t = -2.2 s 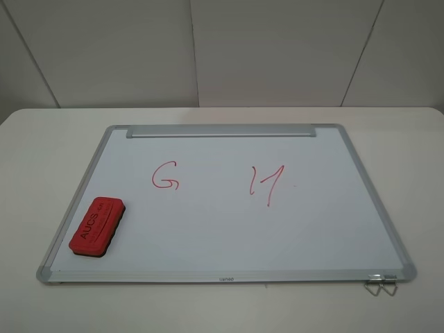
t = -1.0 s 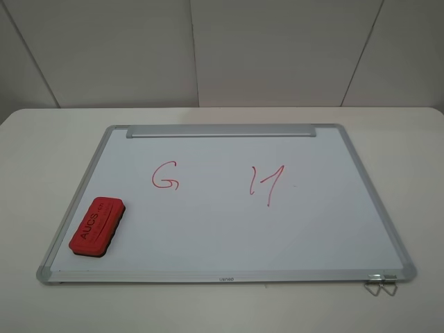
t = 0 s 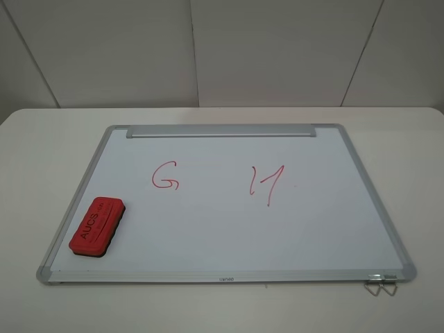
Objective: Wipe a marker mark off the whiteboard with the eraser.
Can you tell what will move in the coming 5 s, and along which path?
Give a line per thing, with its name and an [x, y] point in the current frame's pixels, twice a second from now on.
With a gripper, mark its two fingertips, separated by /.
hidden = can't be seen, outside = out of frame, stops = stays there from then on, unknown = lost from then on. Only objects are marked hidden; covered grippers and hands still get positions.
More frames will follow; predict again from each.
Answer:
red whiteboard eraser: [97, 227] [97, 227] [97, 227] [97, 227] [97, 227] [97, 227] [97, 227] [99, 227] [100, 228] [101, 216] [104, 171]
black robot gripper: outside outside [90, 203]/[37, 198] [110, 208]/[62, 202] [117, 220]/[70, 213] [120, 231]/[74, 226] [124, 232]/[78, 227] [121, 233]/[80, 228] [117, 233]/[83, 228] [118, 221]/[83, 215] [121, 176]/[86, 168]

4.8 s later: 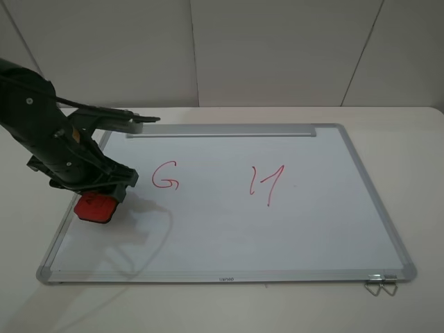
red whiteboard eraser: [102, 196] [112, 151] [144, 169] [180, 178] [178, 179] [154, 174] [140, 171] [181, 188] [176, 172] [147, 189] [118, 206]
black robot gripper: [120, 200]/[83, 194] [128, 157]/[96, 146] [156, 178]/[131, 164] [191, 187]/[167, 172] [189, 187]/[164, 173] [166, 180]/[140, 169] [153, 176]/[126, 167] [194, 194]/[168, 181] [189, 180]/[160, 168] [163, 192]/[129, 186] [136, 204]/[97, 204]

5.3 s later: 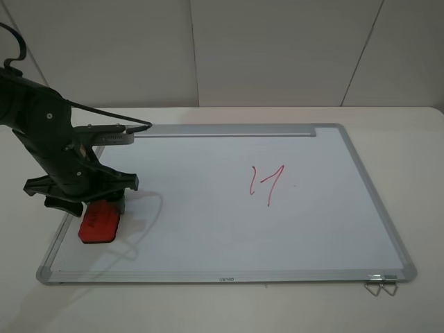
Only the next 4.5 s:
black robot gripper: [121, 211]/[79, 214] [112, 186]/[65, 187] [107, 171]/[56, 170] outside outside outside outside outside outside outside

